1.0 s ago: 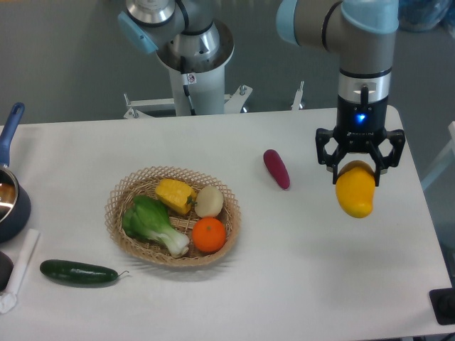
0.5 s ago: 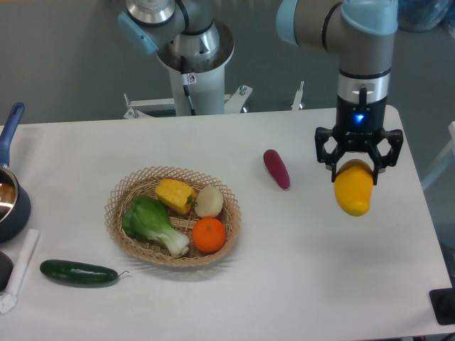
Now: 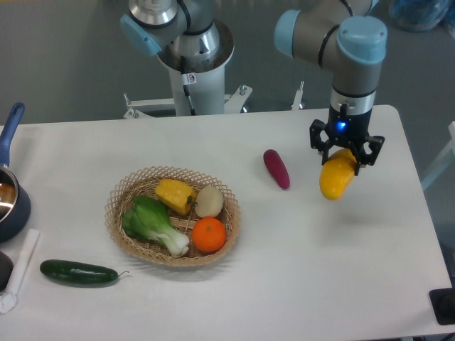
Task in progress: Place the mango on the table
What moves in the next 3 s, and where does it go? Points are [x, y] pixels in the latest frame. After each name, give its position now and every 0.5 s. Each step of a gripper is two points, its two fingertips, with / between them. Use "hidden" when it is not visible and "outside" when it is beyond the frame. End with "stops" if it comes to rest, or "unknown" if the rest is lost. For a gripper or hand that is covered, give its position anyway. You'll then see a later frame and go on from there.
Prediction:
yellow mango: [338, 174] [337, 172] [329, 174] [325, 178] stops
gripper: [349, 170]/[333, 165] [350, 171]/[337, 163] [341, 171]/[327, 163] [347, 175]/[317, 156] [379, 158]/[342, 144] [412, 110]/[367, 102] [417, 76]/[377, 63]

